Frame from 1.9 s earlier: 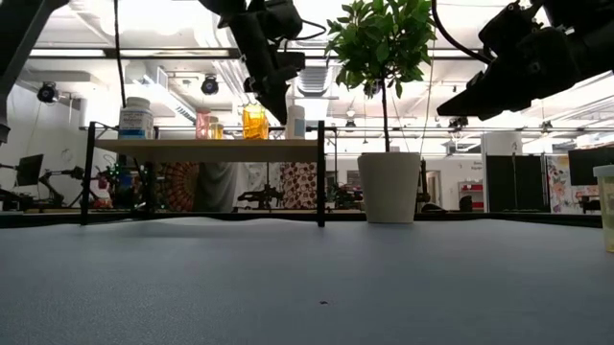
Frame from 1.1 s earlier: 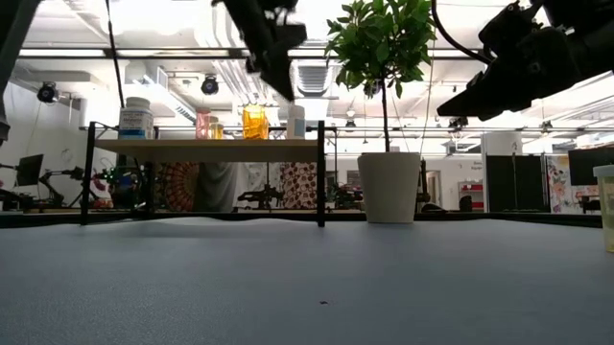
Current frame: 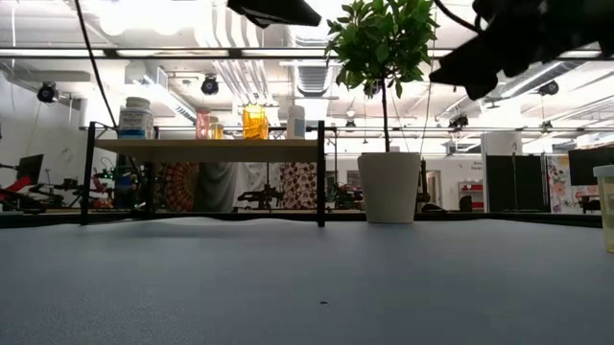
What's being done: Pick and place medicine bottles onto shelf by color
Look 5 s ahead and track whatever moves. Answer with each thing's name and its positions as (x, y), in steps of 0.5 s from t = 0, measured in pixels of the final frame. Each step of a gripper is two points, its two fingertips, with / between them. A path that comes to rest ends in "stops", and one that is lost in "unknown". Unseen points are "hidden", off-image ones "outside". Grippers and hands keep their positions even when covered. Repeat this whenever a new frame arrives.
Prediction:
pale yellow pill bottle with white cap: (610, 208) (610, 208) (610, 208) (611, 208) (612, 209) (581, 198) (502, 171) (387, 177) (367, 206) (354, 205) (352, 209)
robot's left gripper: (317, 22)/(317, 21) outside outside outside outside outside (291, 35)/(291, 35) (269, 54)/(269, 53) (262, 45)/(262, 45) (265, 48)/(265, 48) (267, 47)/(267, 47)
robot's right gripper: (439, 66)/(429, 78) (511, 74)/(493, 97) outside outside/(607, 171) outside/(606, 162) outside/(607, 188) (504, 153)/(491, 155) (399, 172)/(392, 175) (364, 192)/(359, 193) (353, 190)/(350, 191) (360, 187)/(353, 189)

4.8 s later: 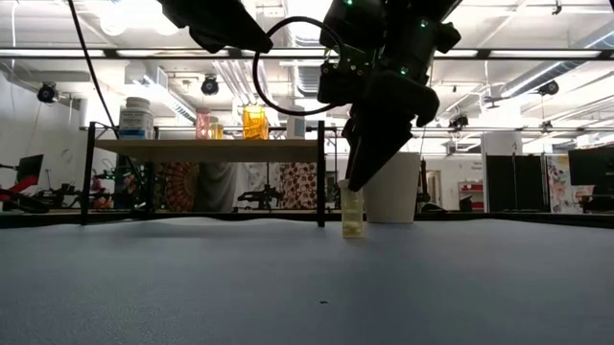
pale yellow pill bottle with white cap: (352, 209) (352, 209) (352, 209) (351, 209) (347, 208) (346, 208) (345, 209) (344, 209) (344, 209) (342, 188) (277, 68)
robot's left gripper: (267, 47)/(266, 47) (280, 32)/(280, 31) (319, 53)/(319, 52) (375, 138)/(384, 131) (363, 178)/(370, 173) (352, 162)/(357, 156) (350, 179)/(355, 175) (347, 174)/(353, 171) (347, 188)/(351, 187) (347, 174)/(350, 172) (284, 46)/(288, 41)
robot's right gripper: (353, 190)/(347, 192) (386, 165)/(377, 169) (384, 104)/(375, 111) (401, 101)/(392, 107) (402, 109)/(393, 115) stops

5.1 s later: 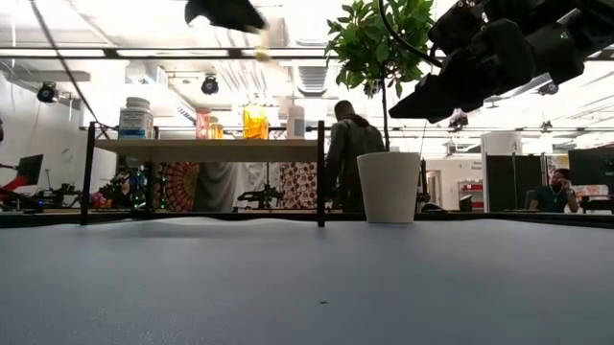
pale yellow pill bottle with white cap: (261, 40) (200, 67) (190, 96) (182, 118) stops
robot's left gripper: (259, 33)/(265, 29) (197, 59)/(205, 59) (186, 102)/(195, 103) (183, 110)/(192, 109) (181, 117)/(190, 116) (181, 117)/(190, 116) (181, 118)/(190, 116) (179, 120)/(190, 118) (182, 111)/(197, 108) (198, 90)/(209, 84) (211, 101)/(212, 101)

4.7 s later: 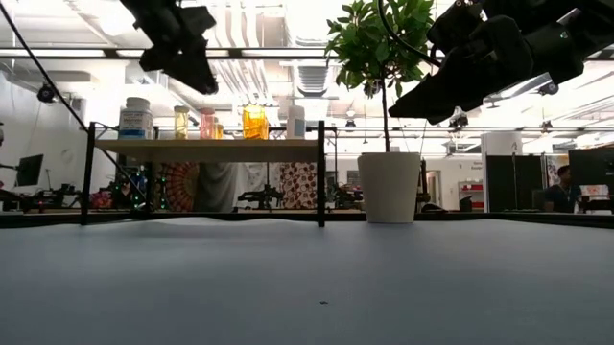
robot's left gripper: (206, 92)/(213, 89) (210, 102)/(210, 102) (204, 106)/(205, 106) (205, 103)/(205, 103) (232, 102)/(232, 102) (223, 111)/(223, 111) (219, 108)/(219, 108) (180, 85)/(180, 85) (175, 115)/(176, 116) stops

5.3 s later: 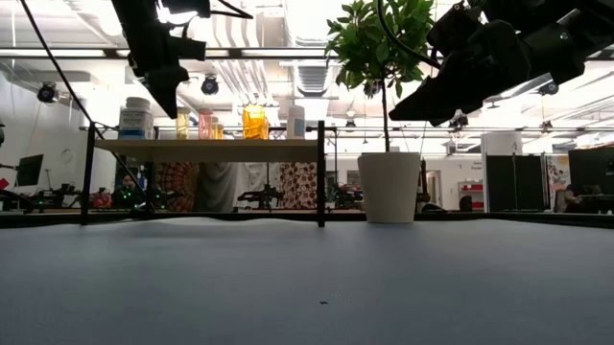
white and blue melatonin bottle: hidden hidden hidden hidden hidden hidden hidden hidden hidden (539, 156) (453, 147)
robot's left gripper: (174, 117)/(174, 117) (194, 93)/(194, 93) outside outside outside outside outside outside outside outside outside
robot's right gripper: (397, 109)/(390, 115) (397, 109)/(390, 115) (389, 78)/(382, 91) (526, 65)/(522, 92) outside outside outside outside outside (544, 111)/(532, 128) (470, 111)/(449, 119)

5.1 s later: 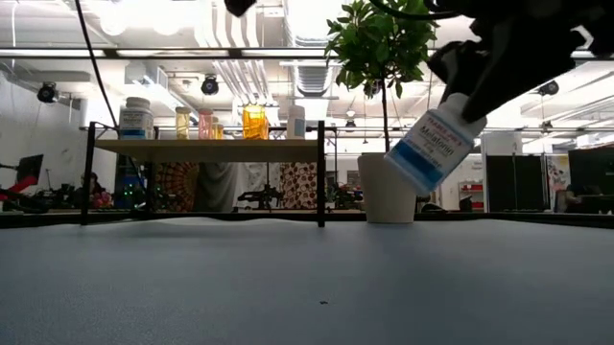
white and blue melatonin bottle: (436, 145) (408, 146) (390, 126) (332, 49) (320, 34) (332, 28) hidden hidden hidden hidden (338, 2)
robot's left gripper: outside (332, 28)/outside (320, 25)/outside (310, 40)/(308, 9) (305, 54)/(303, 37) (303, 63)/(302, 57) outside outside outside outside outside
robot's right gripper: (465, 117)/(443, 123) (441, 125)/(416, 126) (427, 99)/(400, 103) (374, 23)/(354, 33) (362, 2)/(343, 12) outside outside outside outside outside outside

